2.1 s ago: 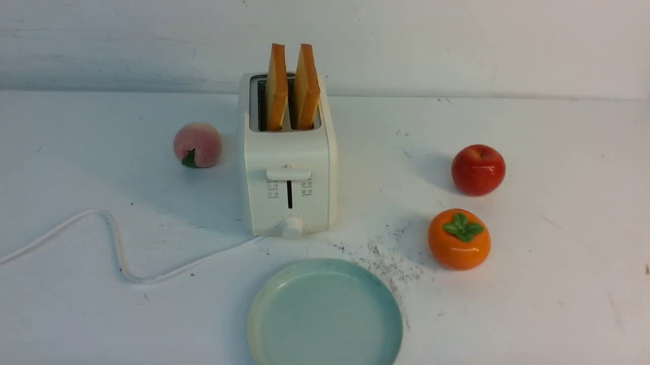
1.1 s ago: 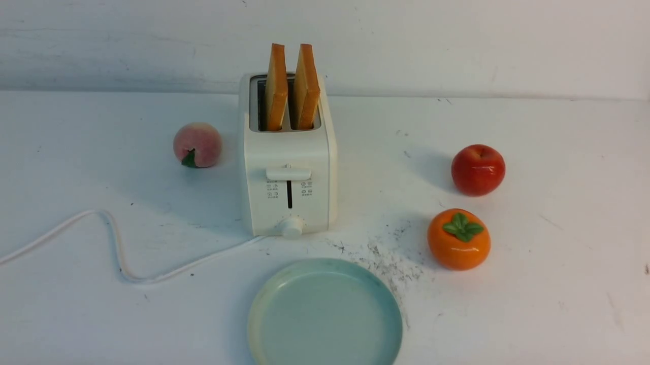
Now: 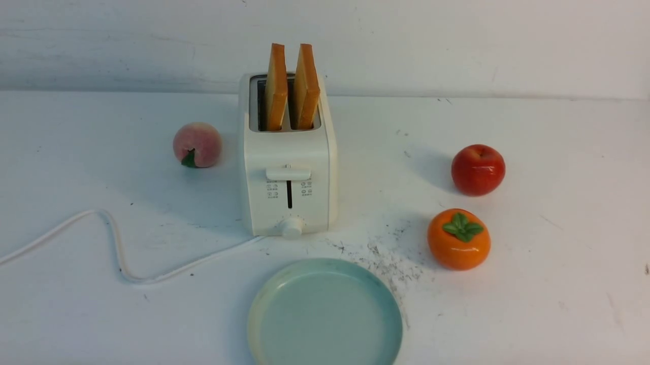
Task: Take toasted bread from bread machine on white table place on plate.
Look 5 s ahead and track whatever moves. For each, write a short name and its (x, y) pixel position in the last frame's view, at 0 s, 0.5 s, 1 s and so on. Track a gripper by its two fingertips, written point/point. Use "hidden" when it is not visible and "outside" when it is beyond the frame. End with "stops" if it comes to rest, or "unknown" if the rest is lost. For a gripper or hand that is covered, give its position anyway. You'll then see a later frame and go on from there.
robot's left gripper: outside outside (16, 335)/(1, 317) (141, 350)/(141, 350) (190, 290)/(190, 290) (243, 172)/(243, 172) (295, 127)/(299, 126) (270, 115)/(301, 119) (261, 89)/(291, 96) (266, 80)/(289, 87) (274, 96)/(283, 100)
robot's right gripper: outside outside outside (631, 326)/(632, 326) (609, 313)/(610, 313) (601, 320)/(602, 320) (597, 316)/(599, 316) stops

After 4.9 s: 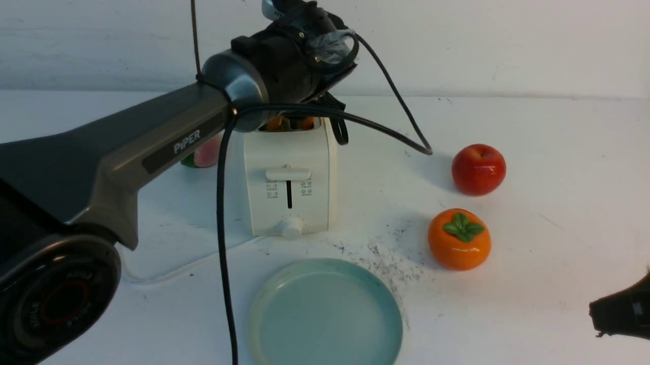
toast slice: (276, 94) (293, 123) (309, 151) (313, 319) (334, 313) (351, 323) (355, 323) (350, 332) stops
pale green plate: (325, 320) (325, 320) (325, 320) (325, 320) (325, 320) (347, 325) stops
robot's left gripper: (270, 97)/(287, 104) outside outside (289, 313)/(300, 315) (317, 312)/(327, 312) (318, 330)/(328, 329) (302, 333)/(337, 332) (266, 318)/(297, 325) (196, 233)/(196, 233) (74, 223)/(74, 223) (70, 221)/(71, 221)
robot's right gripper: (594, 315)/(602, 314) (593, 315)/(602, 314) (593, 316)/(603, 315) (593, 319)/(604, 318) (592, 319)/(604, 318) (591, 319)/(605, 317) (591, 320)/(605, 318) (592, 320)/(607, 318) (559, 331)/(565, 328) (387, 240)/(388, 239) (313, 115)/(328, 112)

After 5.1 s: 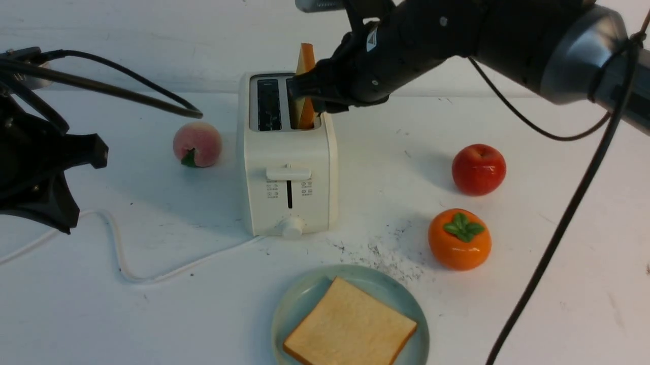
toast slice: (350, 332) (350, 332) (350, 332) (350, 332) (350, 332) (348, 331) (319, 330) (302, 328) stops
toast slice: (306, 94) (306, 94) (305, 71) (415, 98) (442, 262) (326, 309) (312, 311) (309, 316) (323, 327) stops
pale green plate: (350, 327) (350, 327) (350, 327) (350, 327) (350, 327) (349, 327) (322, 327) (306, 327) stops
robot's left gripper: (71, 218)/(71, 218) (72, 217)/(72, 217) (70, 220)/(70, 220) (69, 220)/(69, 220) (70, 213)/(72, 213) (69, 213)/(73, 213) (69, 214)/(73, 213) (68, 214)/(74, 213) (68, 214)/(74, 213) (68, 217)/(76, 215) (75, 217)/(85, 215)
robot's right gripper: (316, 102)/(337, 97) (293, 98)/(324, 94) (313, 57)/(318, 56) (497, 12)/(505, 9) (423, 297)/(429, 295) (346, 297)/(351, 295) (349, 314)/(353, 312) (342, 341)/(371, 326) (357, 308)/(389, 283) (518, 259)/(527, 247) outside

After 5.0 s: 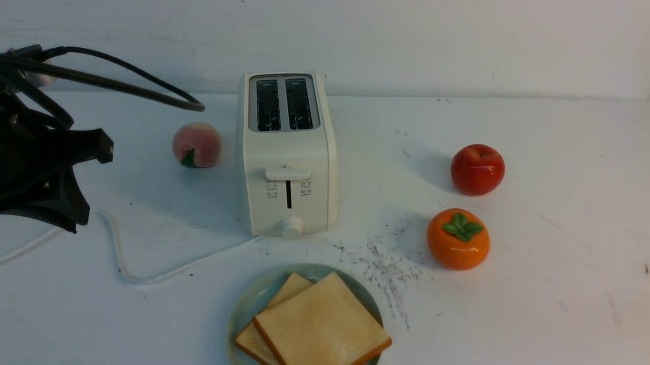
robot's left gripper: (75, 217)/(85, 215) (74, 220)/(85, 217) (73, 221)/(85, 218) (73, 218)/(87, 215) (71, 224)/(85, 221) (70, 218)/(84, 215) outside outside (49, 285)/(49, 285) (31, 281)/(32, 281) outside
robot's right gripper: outside (612, 344)/(612, 344) outside outside outside outside outside stops

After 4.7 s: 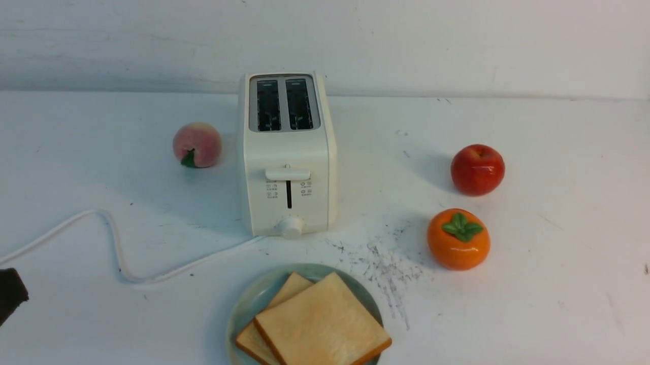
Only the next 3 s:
robot's left gripper: (14, 283)/(14, 283) outside outside outside stops

